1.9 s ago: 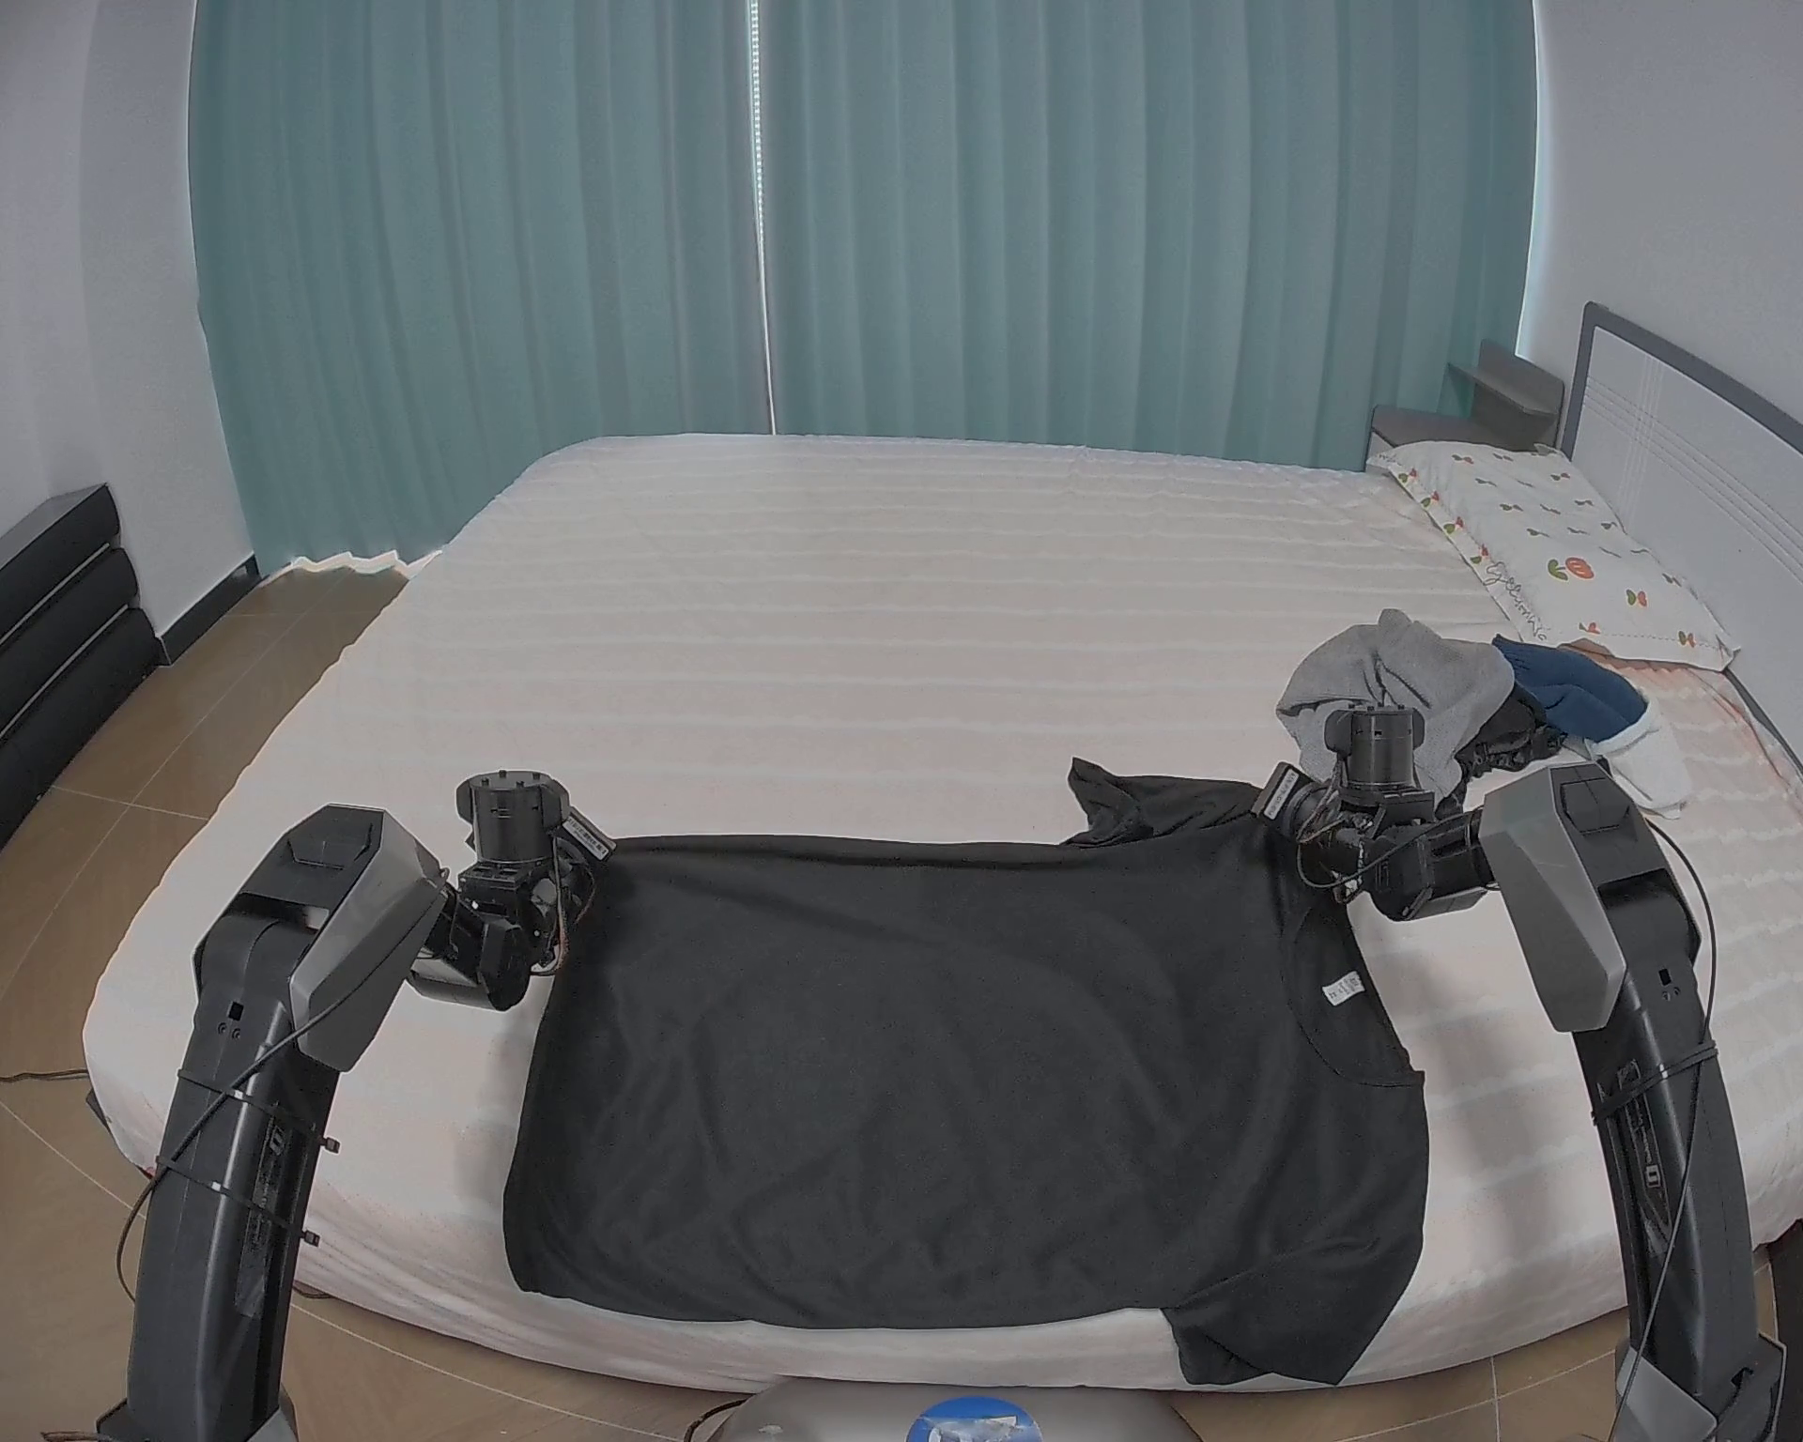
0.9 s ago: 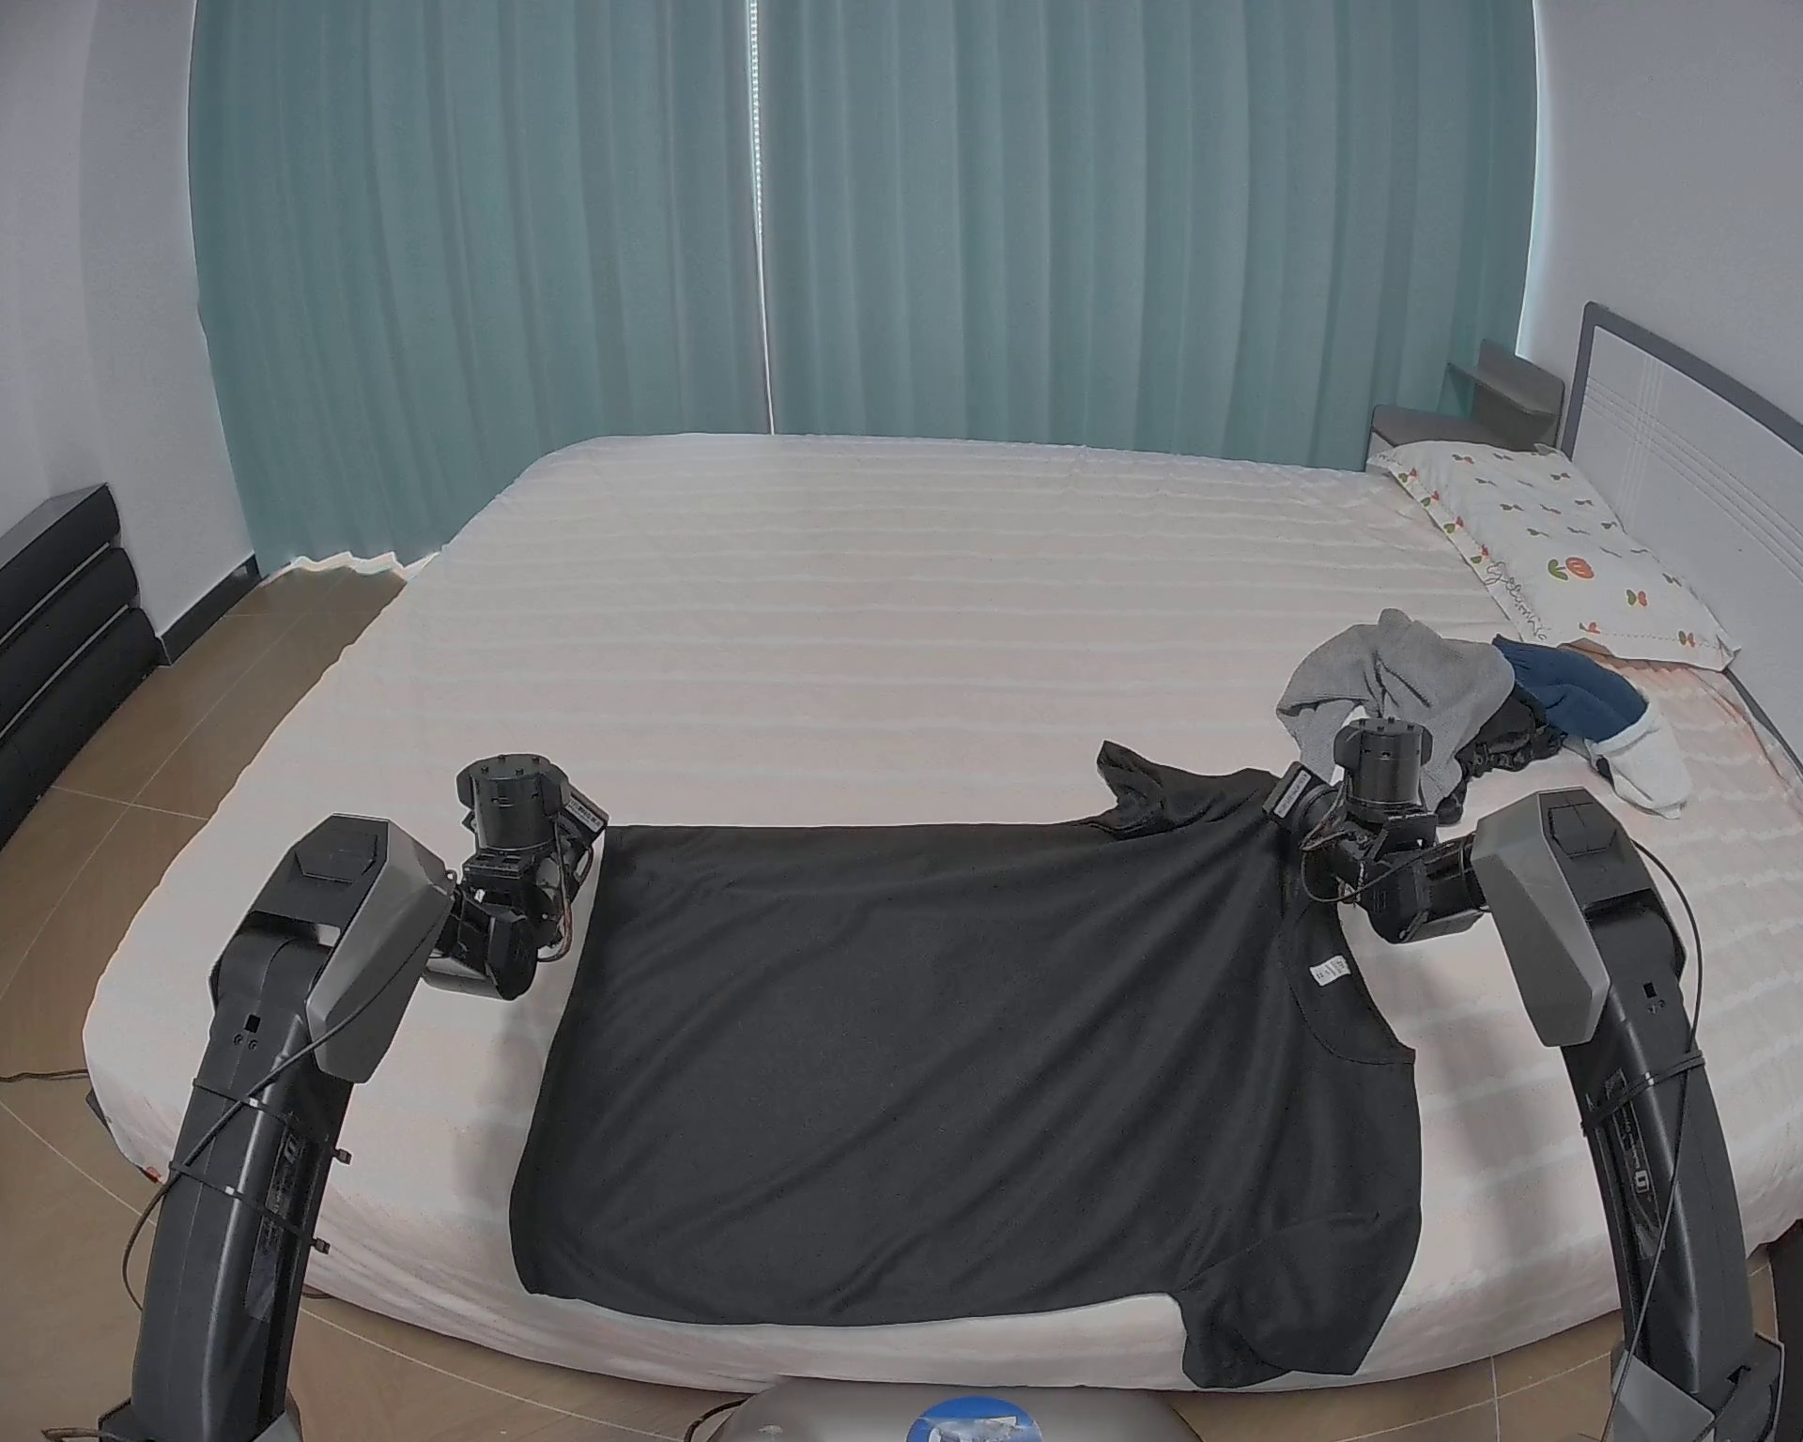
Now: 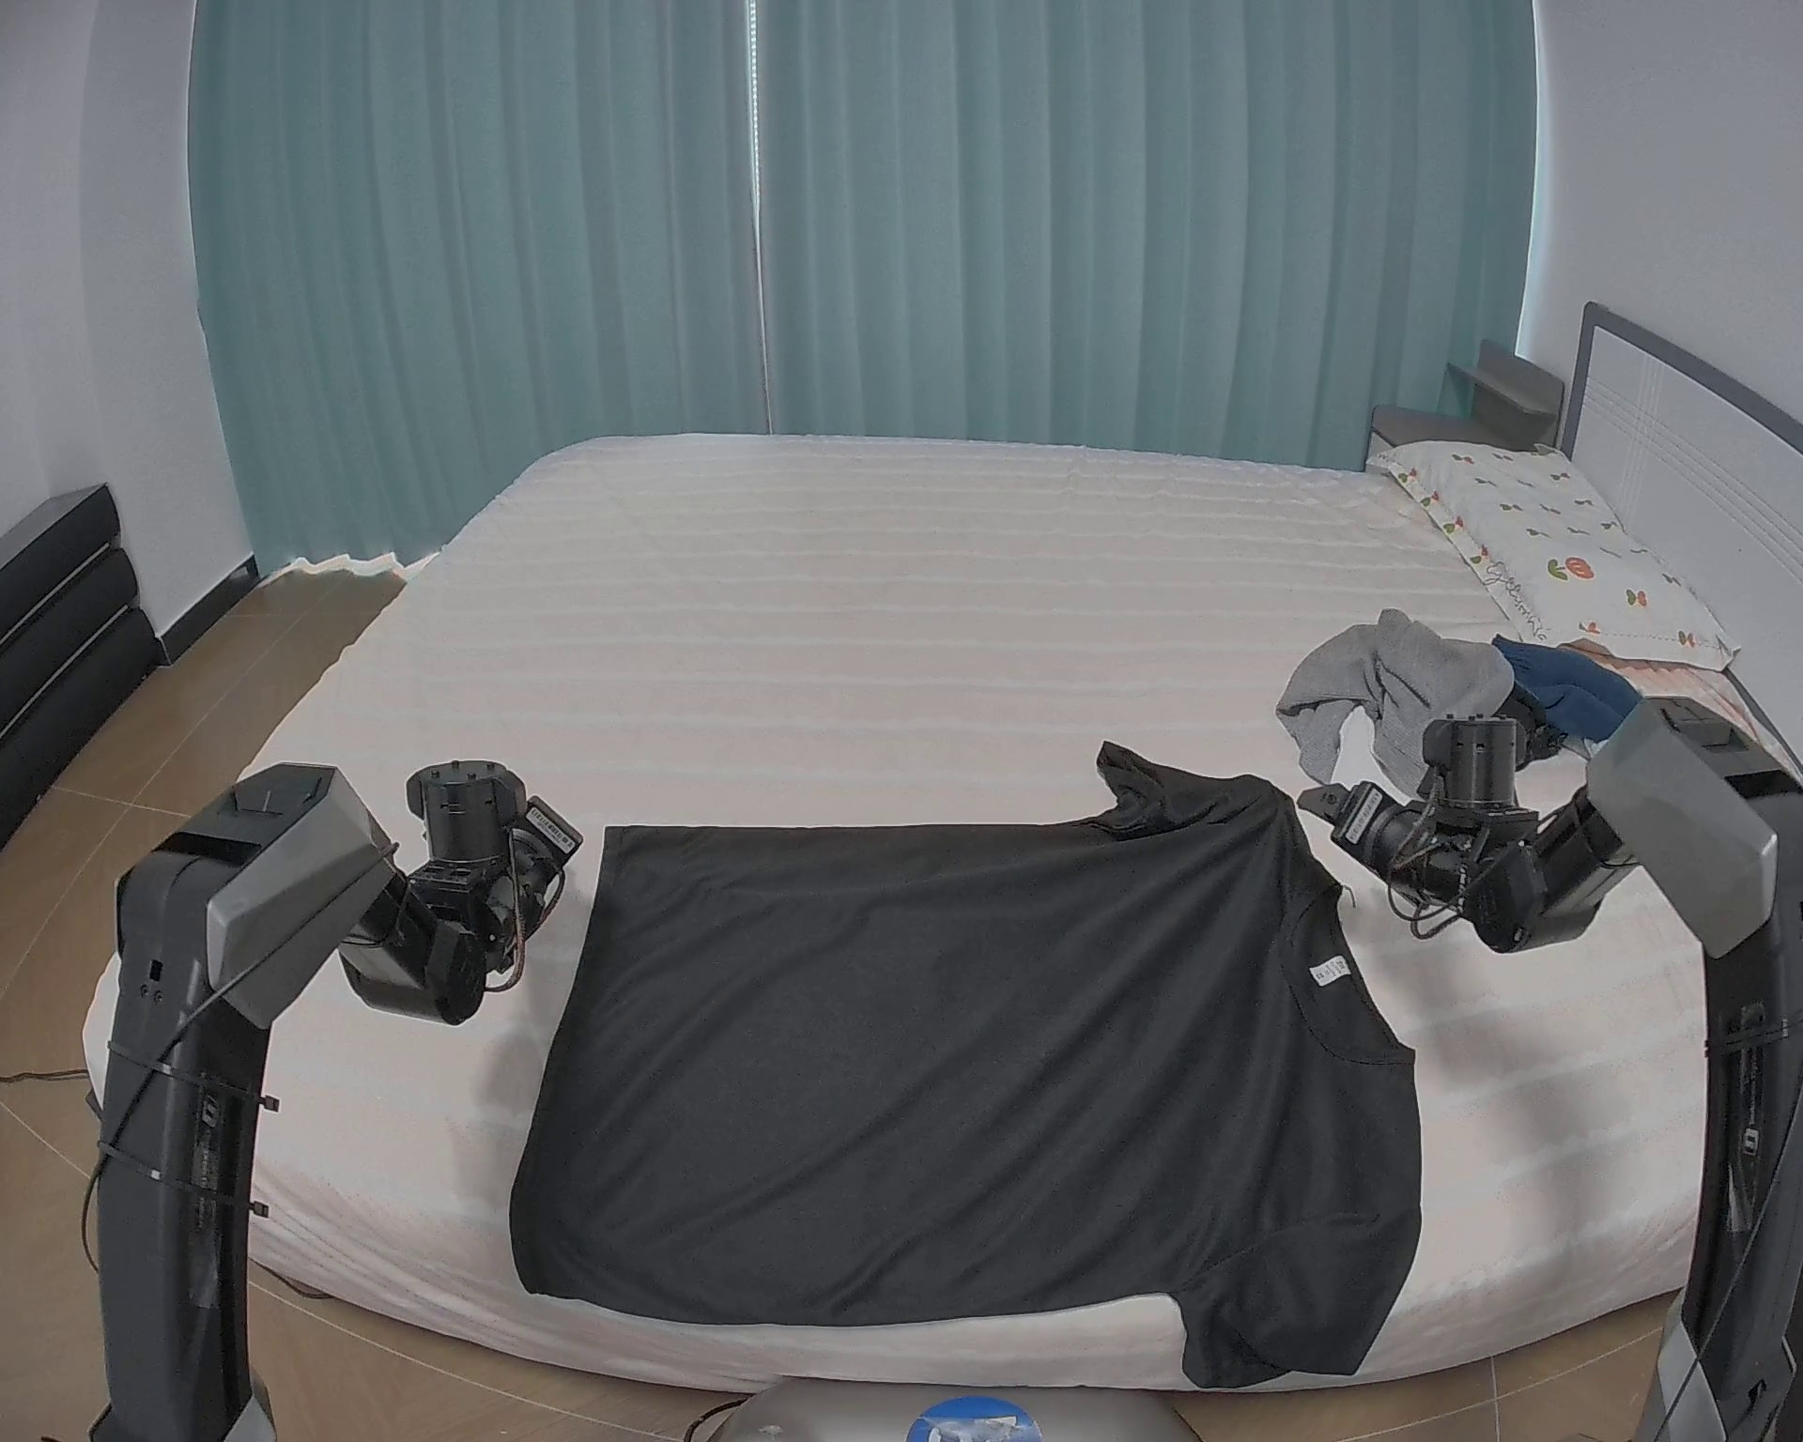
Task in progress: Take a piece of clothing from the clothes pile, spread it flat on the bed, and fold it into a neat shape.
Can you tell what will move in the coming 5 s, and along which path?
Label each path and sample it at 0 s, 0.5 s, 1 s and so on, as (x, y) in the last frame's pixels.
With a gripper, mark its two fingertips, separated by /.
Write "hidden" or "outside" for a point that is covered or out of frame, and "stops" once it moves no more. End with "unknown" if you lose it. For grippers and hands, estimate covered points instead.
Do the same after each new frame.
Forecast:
black T-shirt: (986, 1065) (986, 1065) (986, 1034) stops
robot's left gripper: (543, 841)/(547, 836) (538, 979)/(541, 974) (545, 1103)/(549, 1098) (557, 1170)/(562, 1168) (514, 1206)/(599, 1193) (518, 1197)/(617, 1204) (537, 1195)/(624, 1215) (539, 1218)/(626, 1243) (535, 1213)/(622, 1235) (547, 1239)/(552, 1240) (541, 1242)/(546, 1242)
robot's right gripper: (1309, 791)/(1383, 850) (1343, 920)/(1412, 987) (1350, 1021)/(1405, 1096) (1343, 1035)/(1398, 1108) (1338, 1053)/(1392, 1123) (1337, 1050)/(1392, 1120) (1333, 1047)/(1388, 1116) (1331, 1049)/(1385, 1118) (1331, 1048)/(1385, 1117) (1332, 1050)/(1387, 1119) (1350, 1062)/(1414, 1119)

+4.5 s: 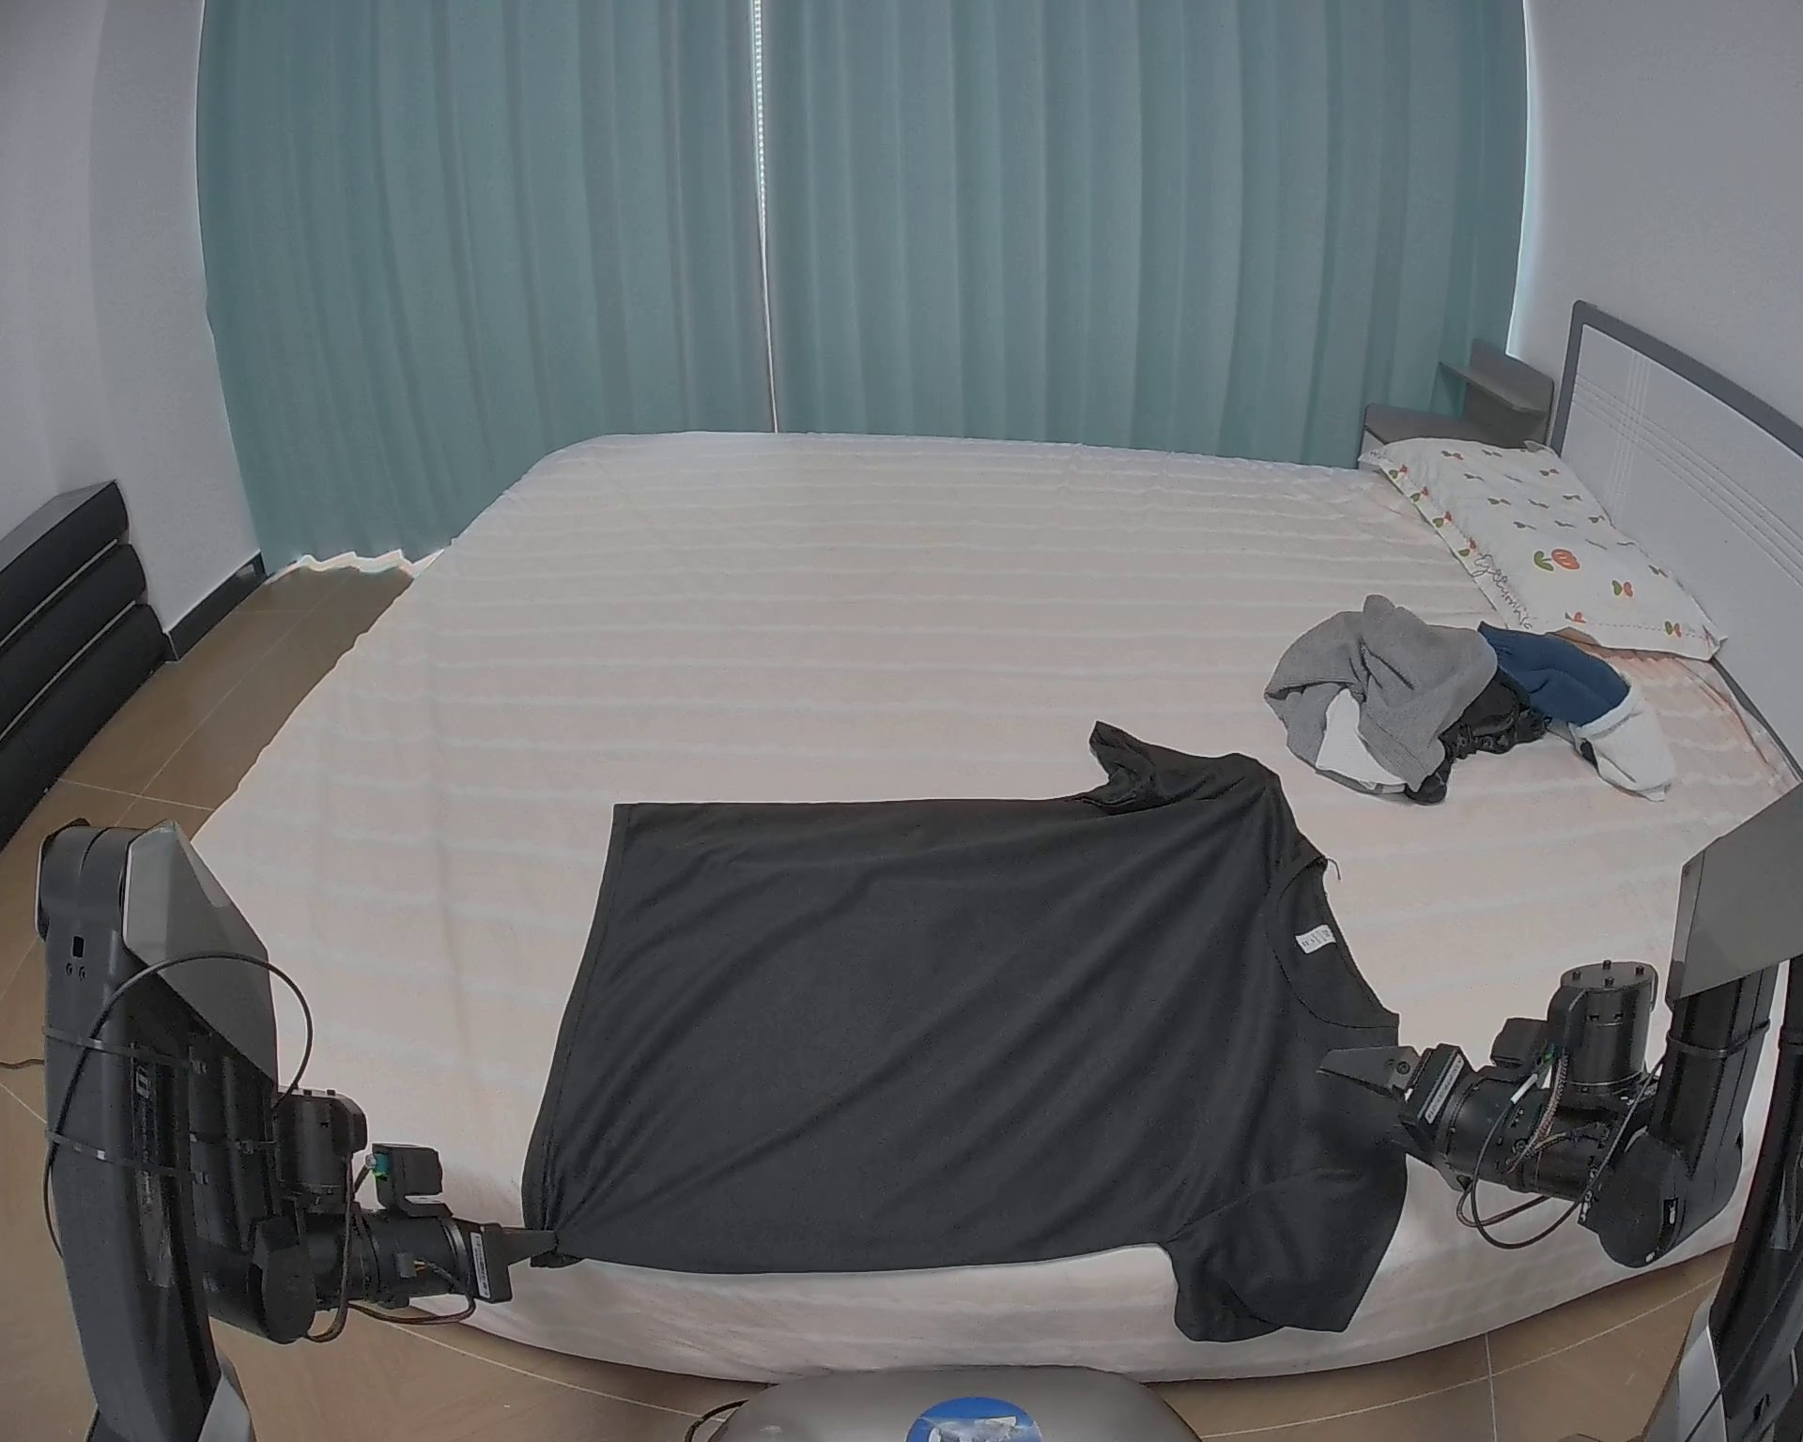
robot's left gripper: (547, 1239)/(552, 1240) (541, 1242)/(546, 1242) (548, 1221)/(553, 1220) (551, 1210)/(555, 1209) (551, 1209)/(556, 1208) (552, 1207)/(557, 1206) (553, 1213)/(557, 1212) (552, 1214)/(557, 1213) (553, 1214)/(557, 1213) (537, 1228)/(542, 1227) (510, 1210)/(515, 1209)
robot's right gripper: (1332, 1050)/(1387, 1119) (1350, 1062)/(1414, 1119) (1365, 1091)/(1431, 1142) (1381, 1127)/(1388, 1133) (1395, 1063)/(1398, 1066) (1365, 1018)/(1416, 1078) (1359, 1133)/(1420, 1167) (1330, 1175)/(1398, 1203) (1380, 1188)/(1383, 1189) (1396, 1221)/(1401, 1222) (1399, 1250)/(1403, 1250)

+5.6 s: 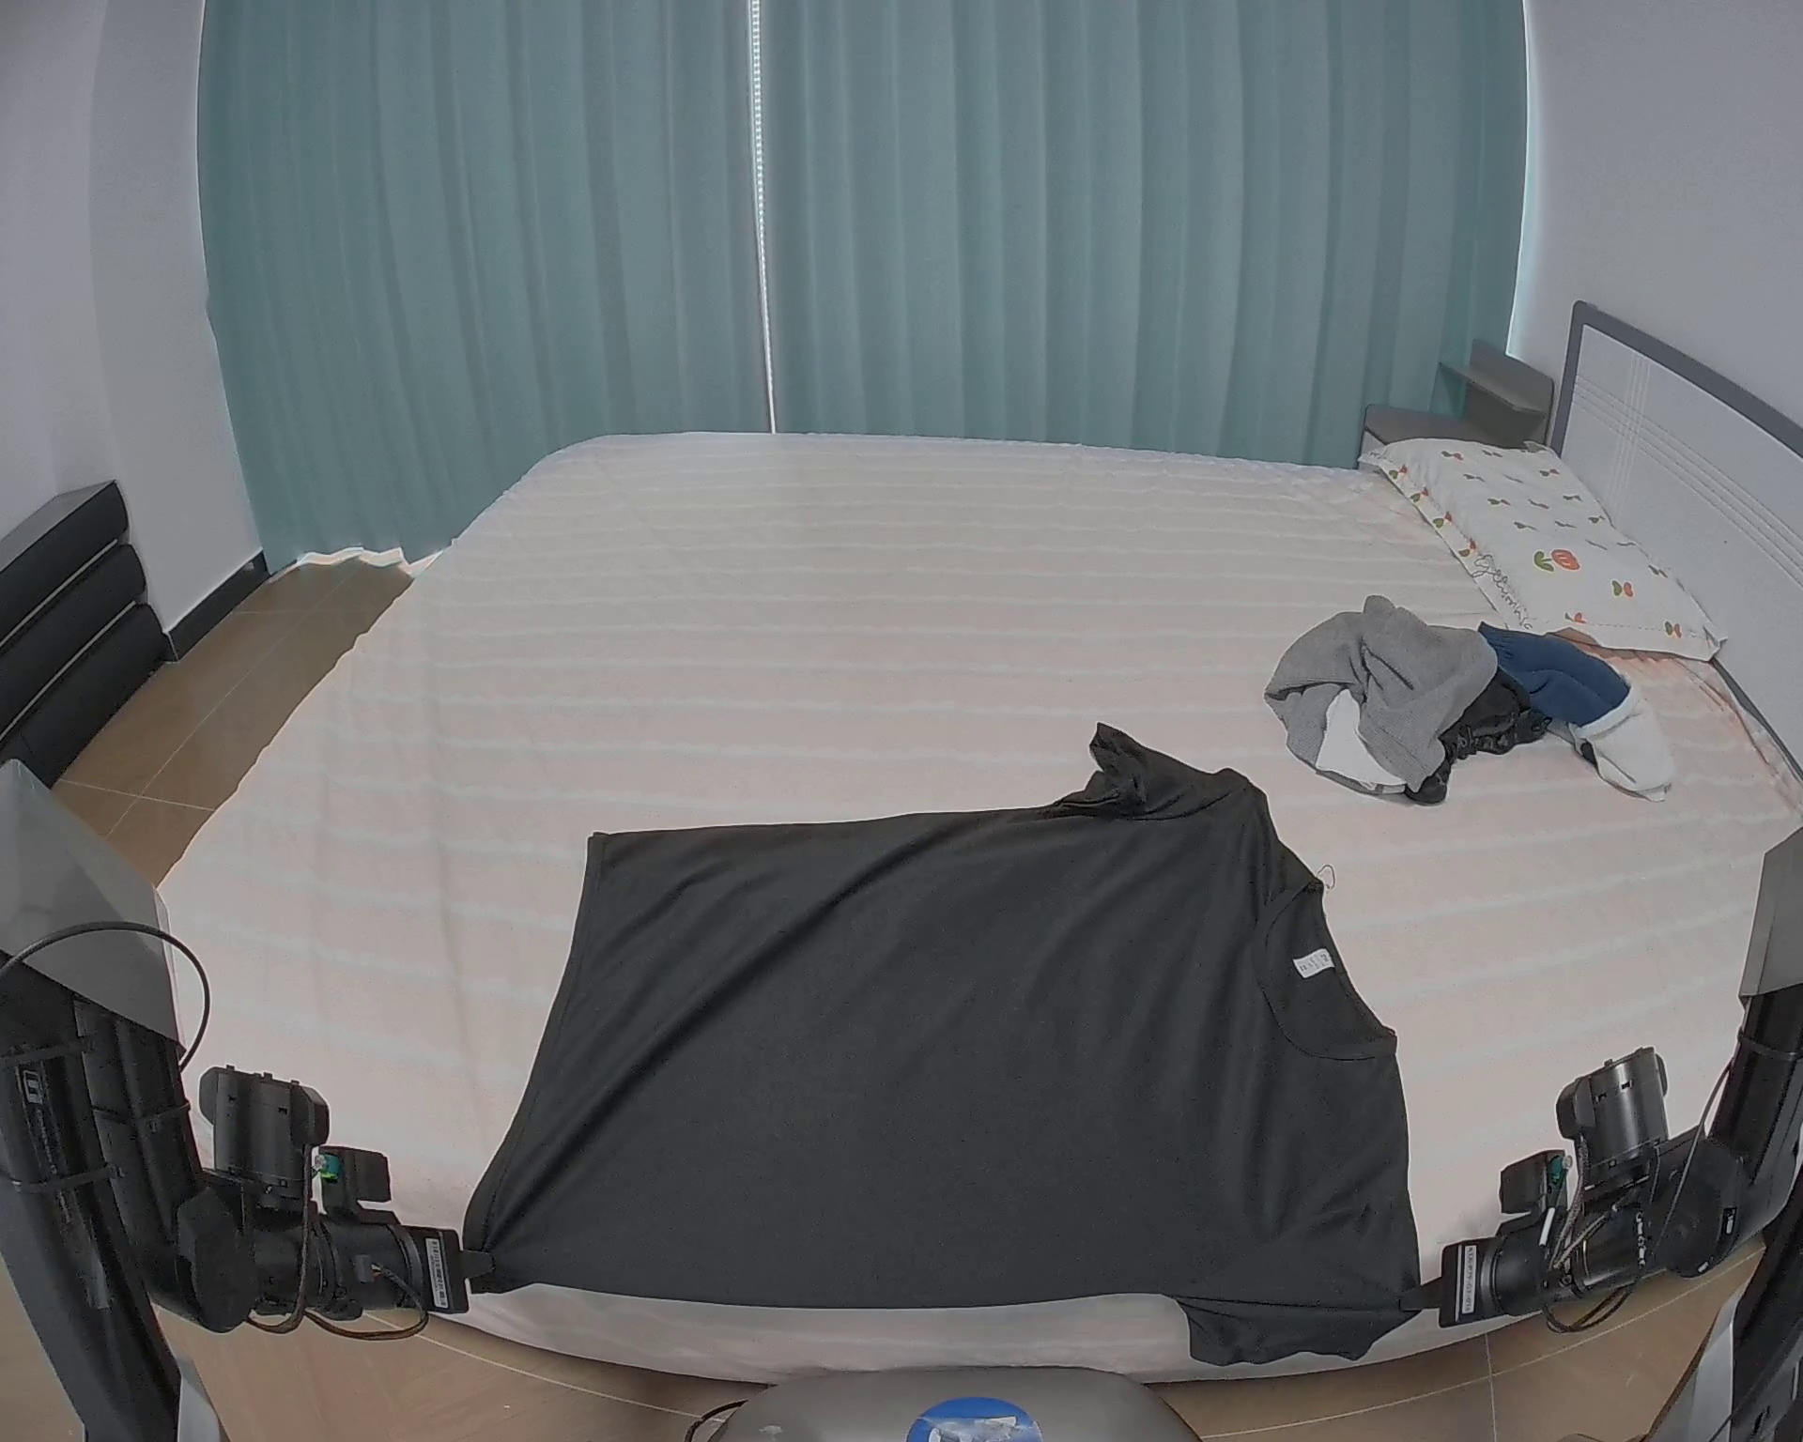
black T-shirt: (978, 1062) (975, 1090) (975, 1093) (978, 1028) (975, 1017) (972, 1014) (972, 1011) (972, 1008) (972, 1008) (972, 1011) (974, 1026)
robot's left gripper: (479, 1265)/(484, 1265) (464, 1296)/(470, 1297) (452, 1279)/(458, 1280) (454, 1154)/(459, 1152) (478, 1104)/(482, 1100) (487, 1057)/(491, 1052) (518, 1037)/(522, 1032) (531, 1034)/(535, 1029) (531, 1042)/(545, 1022) (500, 1073)/(554, 971) (493, 1070)/(533, 956)
robot's right gripper: (1411, 1293)/(1416, 1292) (1422, 1323)/(1428, 1322) (1433, 1300)/(1438, 1298) (1442, 1122)/(1446, 1123) (1439, 1055)/(1443, 1057) (1426, 1029)/(1431, 1031) (1401, 1012)/(1405, 1014) (1378, 1008)/(1382, 1010) (1350, 980)/(1391, 1014) (1355, 961)/(1405, 1038) (1385, 963)/(1409, 1060)

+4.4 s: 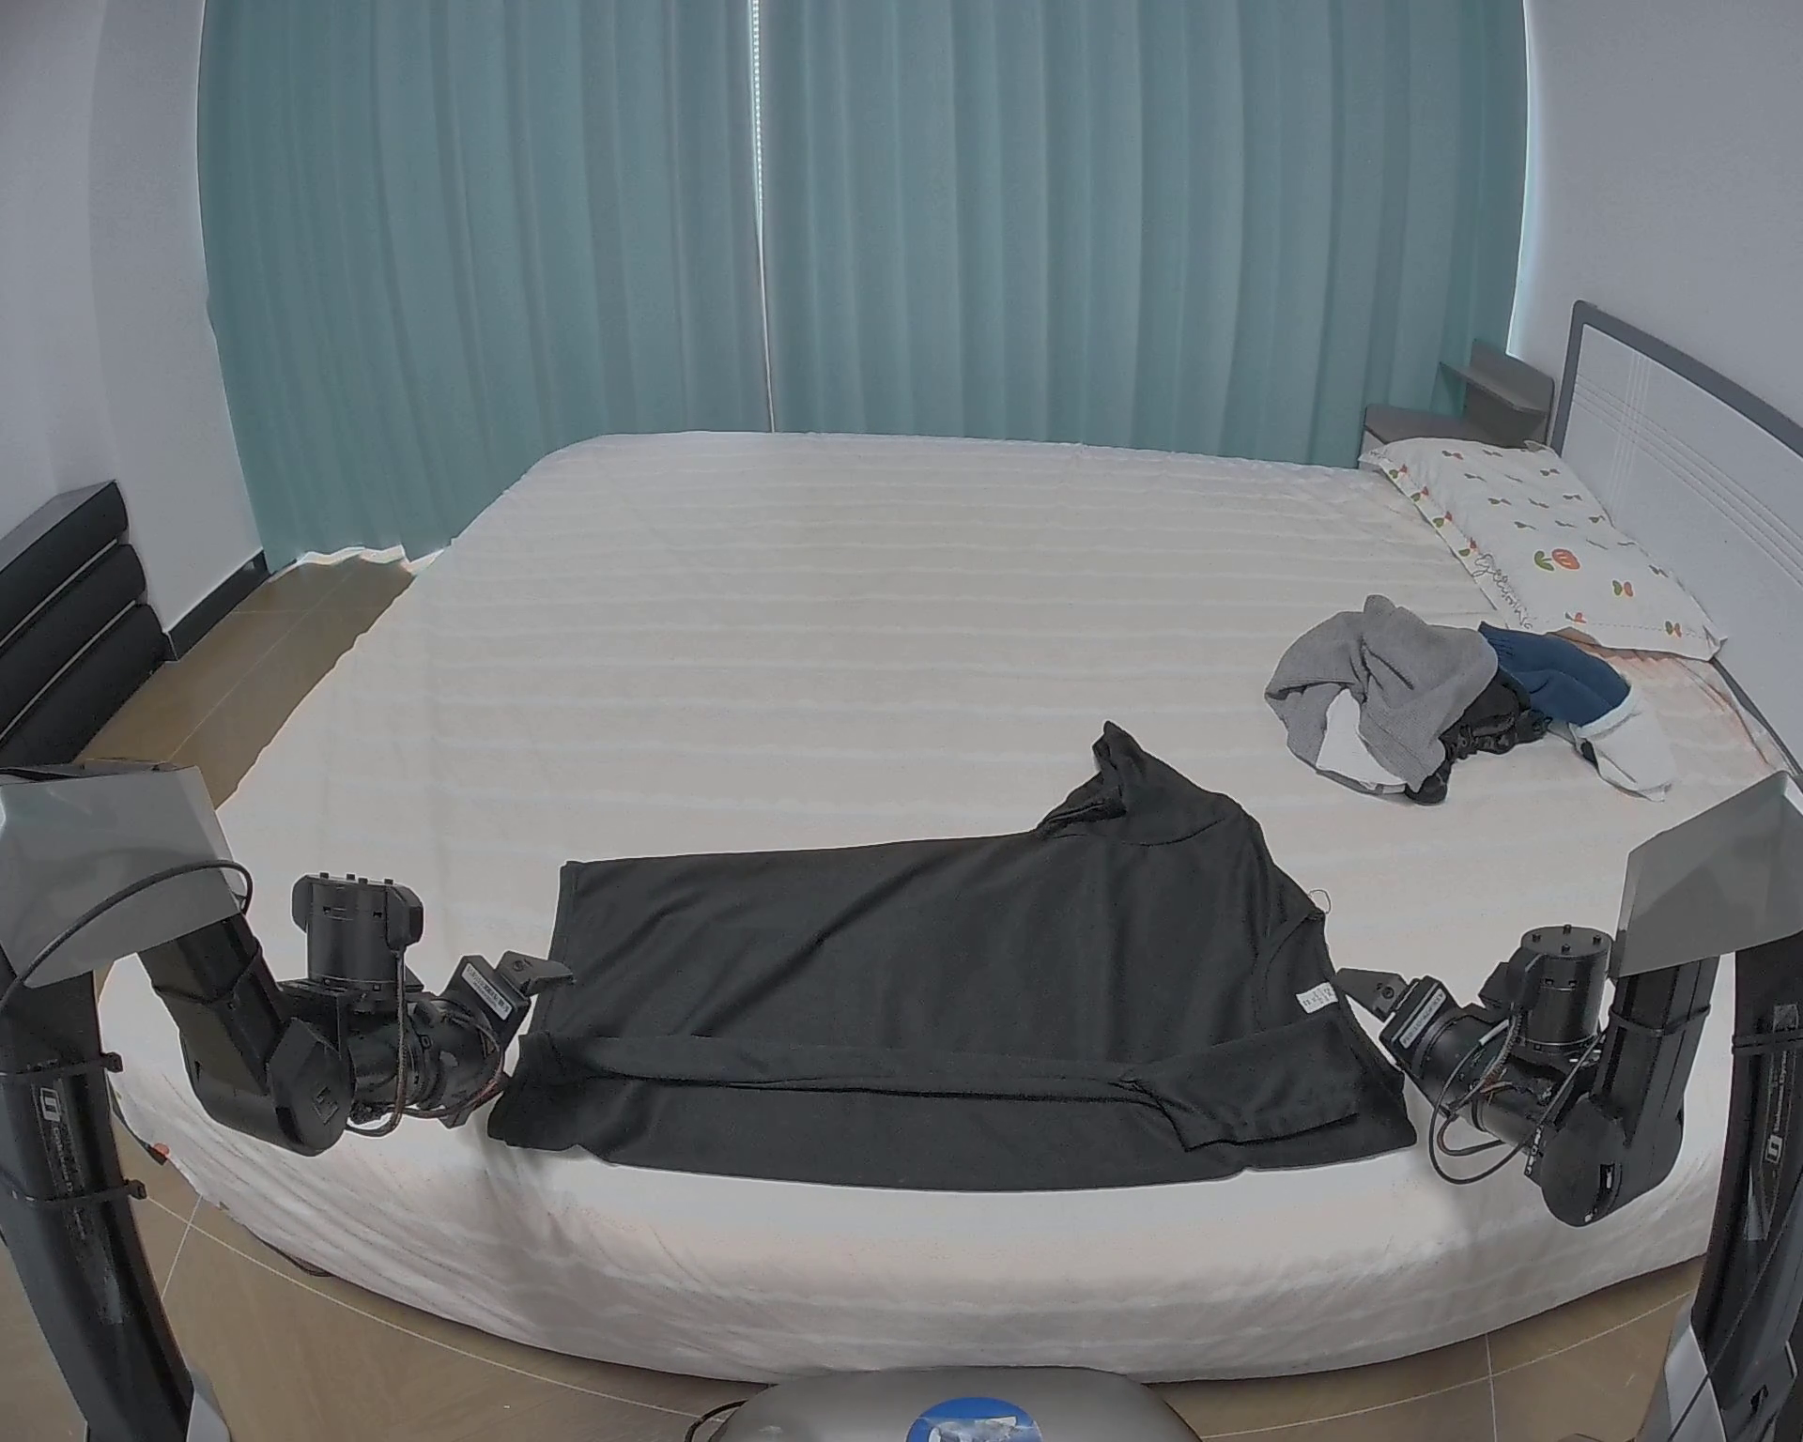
black T-shirt: (972, 1008) (974, 1023) (976, 1038) (978, 1053) stops
robot's left gripper: (506, 1076)/(564, 979) (494, 1067)/(537, 954) (492, 1070)/(527, 952) (548, 1089)/(600, 978) (574, 1147)/(652, 1056) (554, 1099)/(629, 1007) (507, 1008)/(536, 890) (530, 979)/(556, 858) (569, 1099)/(638, 1004) (580, 1081)/(660, 996) (556, 1026)/(610, 923)
robot's right gripper: (1347, 966)/(1405, 1038) (1383, 959)/(1408, 1056) (1381, 972)/(1407, 1067) (1378, 976)/(1405, 1071) (1370, 989)/(1402, 1080) (1369, 990)/(1401, 1081) (1367, 994)/(1399, 1084) (1364, 996)/(1397, 1086) (1358, 1009)/(1396, 1095) (1357, 1013)/(1396, 1098) (1366, 985)/(1405, 1070)

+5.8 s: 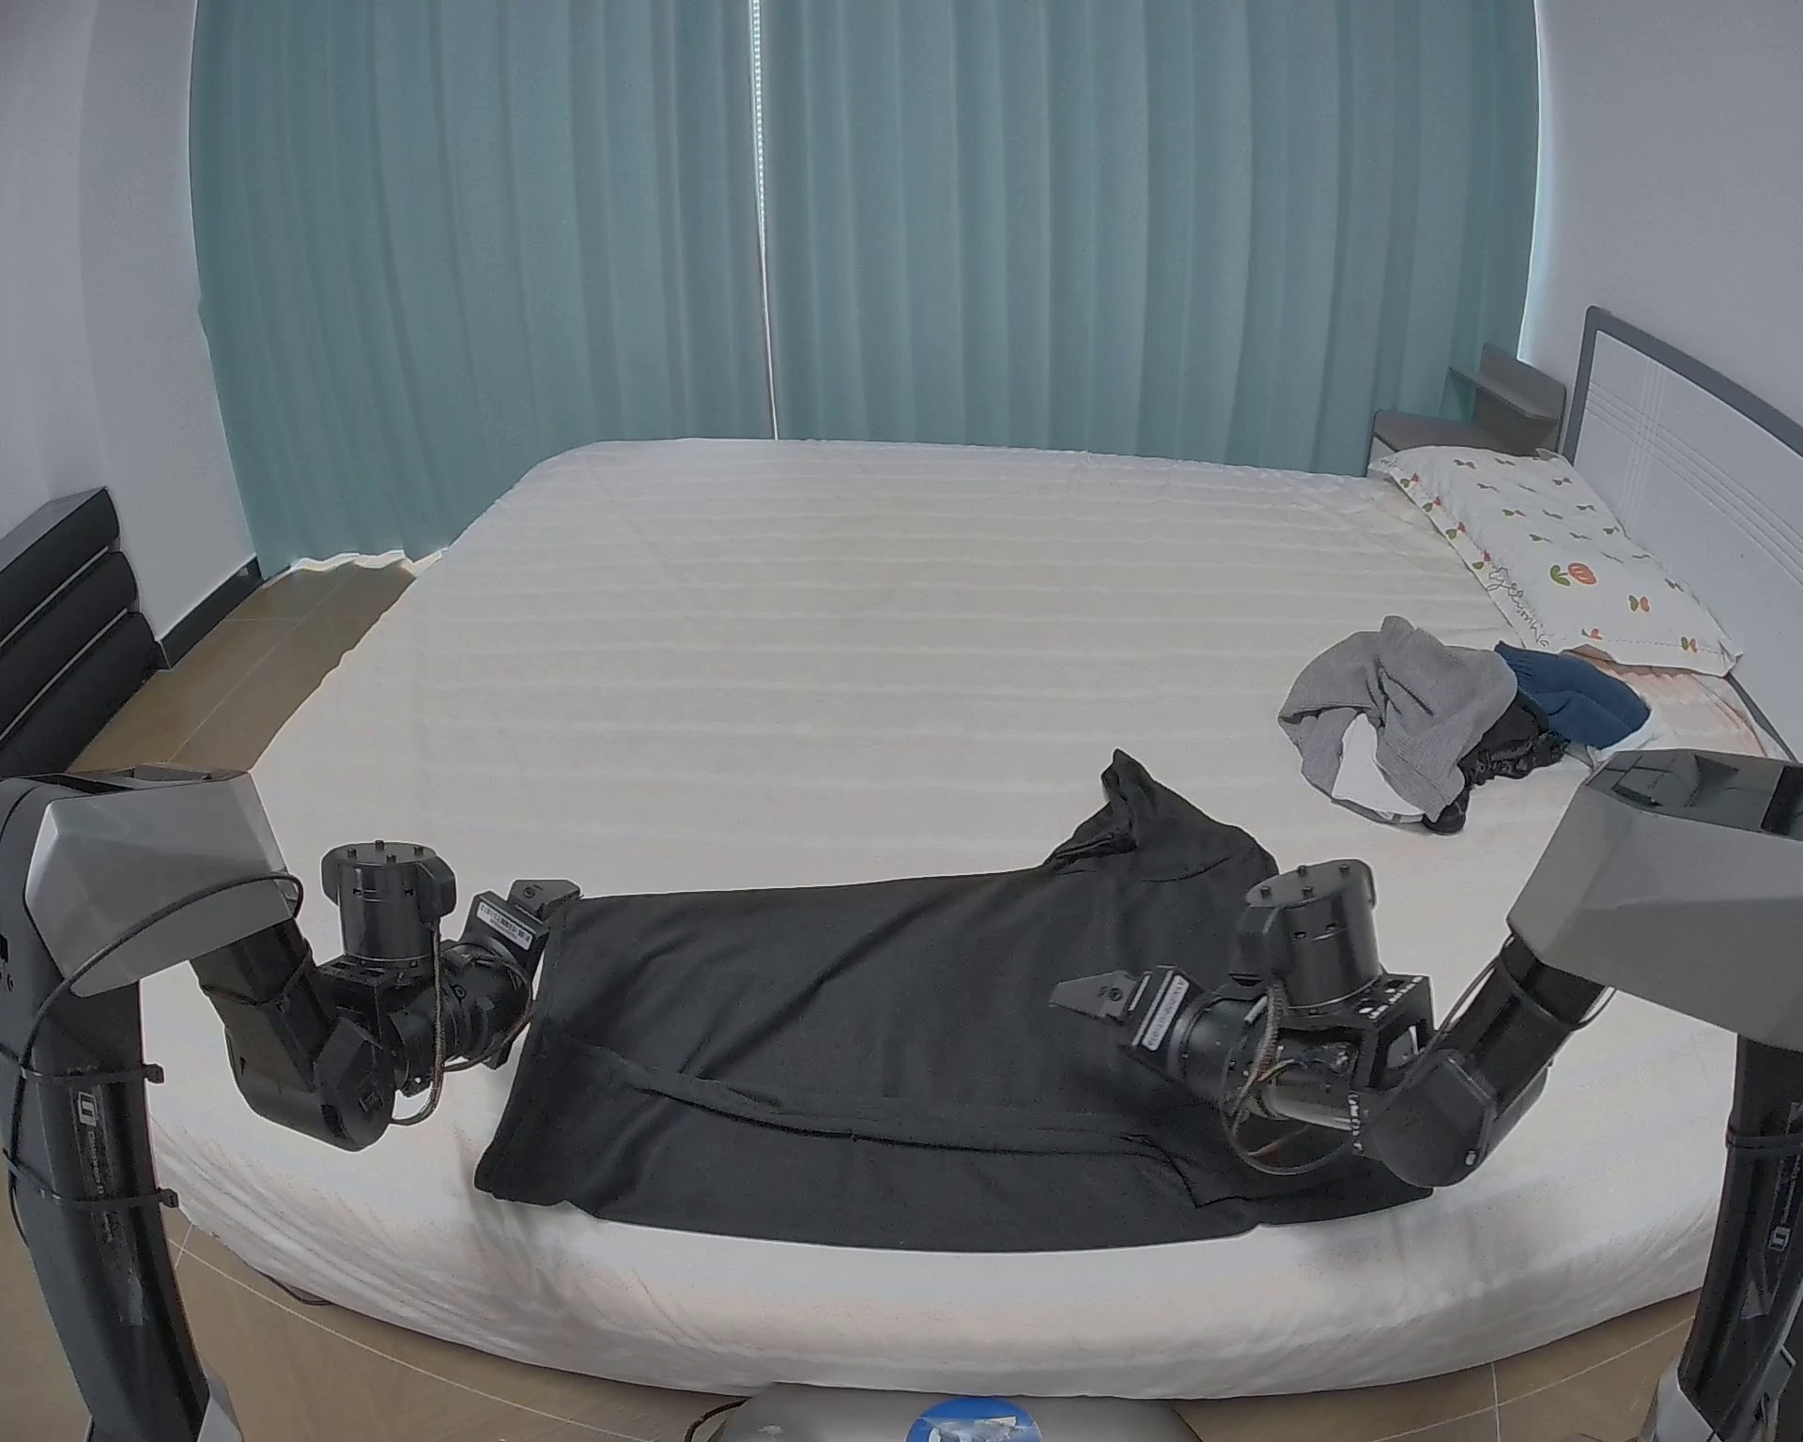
robot's left gripper: (533, 1003)/(571, 894) (530, 1005)/(567, 897) (529, 1004)/(567, 896) (530, 1004)/(567, 896) (530, 1003)/(567, 895) (521, 993)/(559, 884) (521, 1036)/(588, 952) (536, 1054)/(615, 983) (542, 1044)/(605, 989) (547, 1027)/(551, 1023) (518, 1015)/(522, 1011)
robot's right gripper: (1068, 977)/(1162, 1044) (957, 1040)/(1066, 1096) (937, 1076)/(1054, 1128) (931, 1075)/(1050, 1121) (949, 1016)/(1061, 1070) (1001, 940)/(1105, 1010) (1201, 898)/(1277, 979) (1301, 902)/(1357, 980) (1325, 922)/(1379, 1000) (1336, 924)/(1391, 1000) (1341, 961)/(1402, 1017)

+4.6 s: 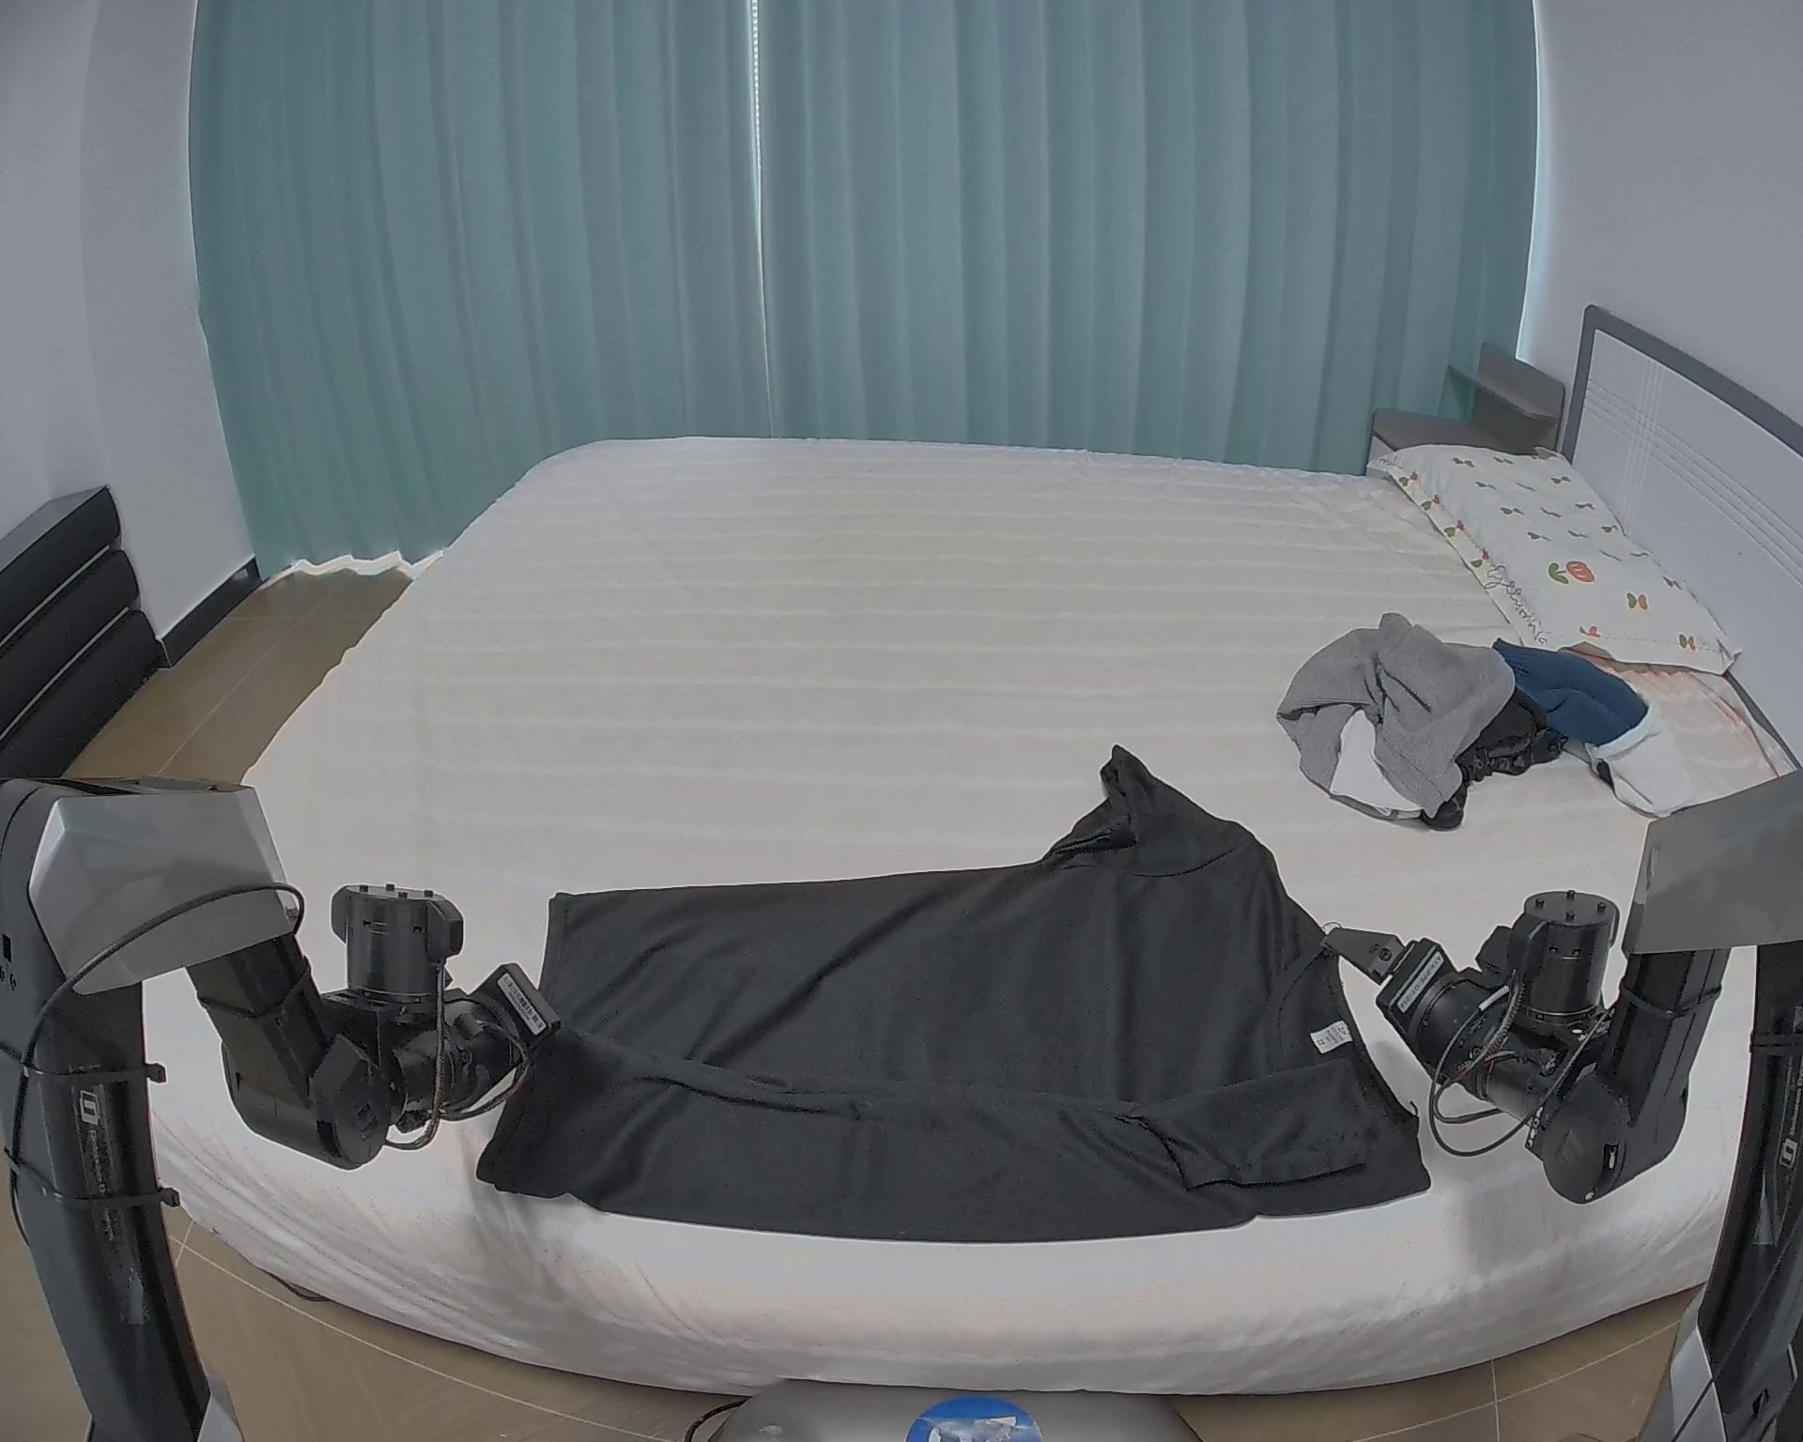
black T-shirt: (978, 1048) (978, 1048) (978, 1048) (978, 1046) (978, 1045) (978, 1044) (978, 1042) (978, 1042) (978, 1042) (978, 1083) (978, 1093)
robot's left gripper: (538, 1024)/(542, 1020) (517, 1014)/(521, 1010) (511, 1017)/(515, 1013) (511, 1020)/(515, 1016) (509, 1029)/(514, 1025) (513, 1034)/(517, 1030) (518, 1036)/(522, 1031) (501, 1059)/(544, 1012) (478, 1056)/(541, 969) (472, 1044)/(531, 954) (478, 994)/(533, 900)
robot's right gripper: (1337, 926)/(1392, 1000) (1340, 975)/(1400, 1027) (1312, 1019)/(1375, 1053) (1299, 1035)/(1360, 1067) (1334, 1042)/(1337, 1044) (1352, 1005)/(1355, 1008) (1353, 1000)/(1356, 1002) (1338, 1007)/(1351, 1017) (1349, 957)/(1385, 1032) stops

